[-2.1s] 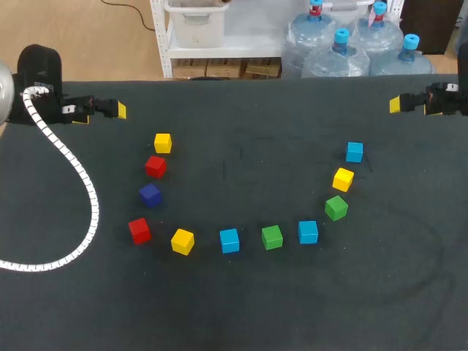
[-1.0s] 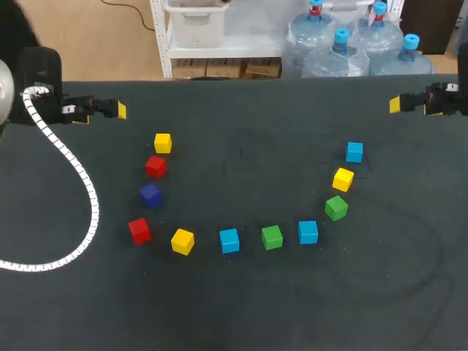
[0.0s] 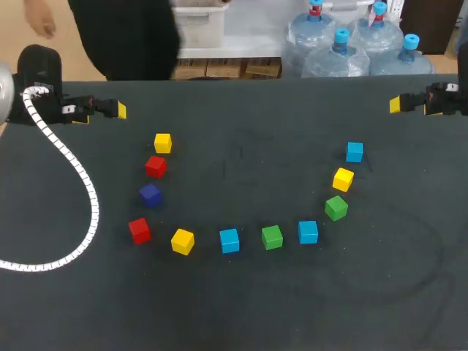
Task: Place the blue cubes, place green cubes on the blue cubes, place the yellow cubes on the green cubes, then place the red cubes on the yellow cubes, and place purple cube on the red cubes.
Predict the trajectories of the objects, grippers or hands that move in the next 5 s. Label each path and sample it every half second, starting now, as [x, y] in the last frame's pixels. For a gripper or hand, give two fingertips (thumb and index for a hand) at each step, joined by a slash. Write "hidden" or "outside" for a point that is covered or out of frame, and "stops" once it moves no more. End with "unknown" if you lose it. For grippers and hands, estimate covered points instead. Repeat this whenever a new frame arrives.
hand on the left: [54, 29]/[50, 38] [174, 57]/[160, 80] [199, 78]/[195, 87] [190, 77]/[189, 86] [193, 78]/[190, 86] outside outside outside outside outside outside
hand on the right: outside [217, 51]/[227, 60] [212, 79]/[216, 87] [206, 78]/[210, 86] [205, 76]/[209, 85] [209, 78]/[213, 86] [213, 79]/[217, 86] stops
robot's right gripper: [394, 109]/[426, 112] [381, 115]/[412, 108] [369, 127]/[395, 112] [364, 125]/[387, 109] [363, 145]/[369, 116] [358, 145]/[363, 120] [363, 160]/[361, 132] [363, 156]/[359, 130] [359, 161]/[356, 137] stops

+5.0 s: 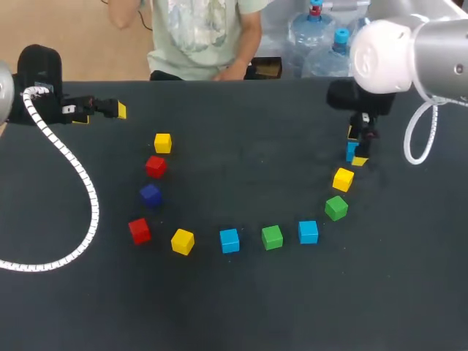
light blue cube: [355, 152] [354, 151] [349, 146] [322, 137] [303, 152] [283, 167] [270, 175] [267, 175] stops
robot's right gripper: [357, 164]/[353, 139] [356, 161]/[354, 146] [350, 152]/[349, 143] [325, 145]/[323, 135] [301, 164]/[299, 153] [280, 180]/[277, 170] [271, 184]/[268, 174] [270, 181]/[267, 172] stops

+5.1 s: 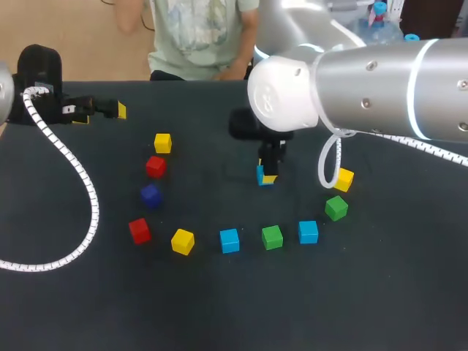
hand on the left: outside outside [200, 78]/[190, 83] [193, 76]/[184, 85] [191, 54]/[185, 64] [192, 25]/[189, 37] [212, 42]/[214, 56] [215, 61]/[217, 72] [215, 62]/[219, 72] [216, 59]/[221, 70] [216, 57]/[221, 70]
hand on the right: [215, 78]/[218, 86] [213, 78]/[217, 86] [211, 79]/[215, 87] [207, 80]/[211, 87] [205, 80]/[209, 87] [203, 80]/[207, 87] [210, 77]/[212, 84] [214, 77]/[214, 84] [185, 74]/[184, 81] [164, 74]/[161, 81] [162, 76]/[158, 81]
robot's right gripper: [268, 181]/[265, 172] [267, 182]/[264, 172] [272, 178]/[267, 151] [303, 170]/[300, 142] [318, 203]/[311, 172] [324, 222]/[317, 189] [331, 221]/[318, 187] [318, 238]/[306, 205] [316, 246]/[306, 213] [310, 244]/[300, 212] [311, 243]/[302, 211]

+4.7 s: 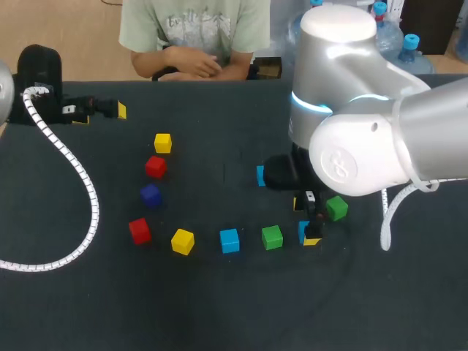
light blue cube: [308, 233] [307, 226] [305, 220] [299, 212] [264, 191] [239, 174] [239, 170] [242, 174] [244, 176] stops
robot's right gripper: [310, 243]/[300, 211] [310, 242]/[303, 214] [307, 233]/[304, 222] [301, 224]/[298, 212] [272, 199]/[268, 187] [241, 184]/[238, 173] [241, 180]/[239, 170] [244, 187]/[242, 178] stops

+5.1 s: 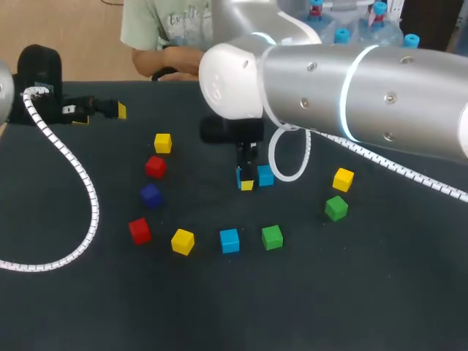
robot's right gripper: [247, 189]/[245, 180] [245, 193]/[242, 175] [249, 191]/[243, 167] [246, 194]/[237, 168] [245, 192]/[238, 173] [243, 186]/[240, 177] [243, 182]/[241, 173] [243, 182]/[242, 172] [244, 183]/[243, 172] [244, 184]/[242, 156] [273, 165]/[273, 136]

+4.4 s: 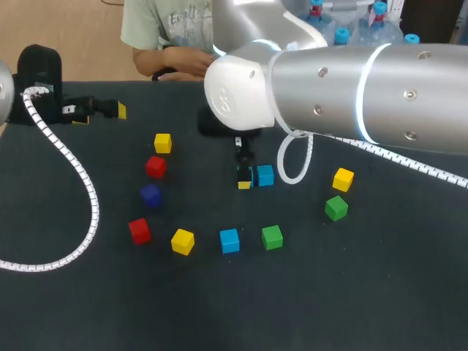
robot's left gripper: [87, 119]/[122, 115] [87, 119]/[122, 115] [87, 119]/[122, 115] [87, 119]/[122, 115] [87, 119]/[122, 115] [87, 119]/[122, 115] [87, 119]/[122, 115] [120, 116]/[156, 127] [148, 127]/[183, 142] [162, 121]/[190, 141] [207, 168]/[221, 199]
robot's right gripper: [244, 187]/[242, 161] [265, 165]/[265, 136] [310, 175]/[312, 145] [347, 177]/[350, 145] [358, 186]/[350, 152] [343, 167]/[330, 137] stops

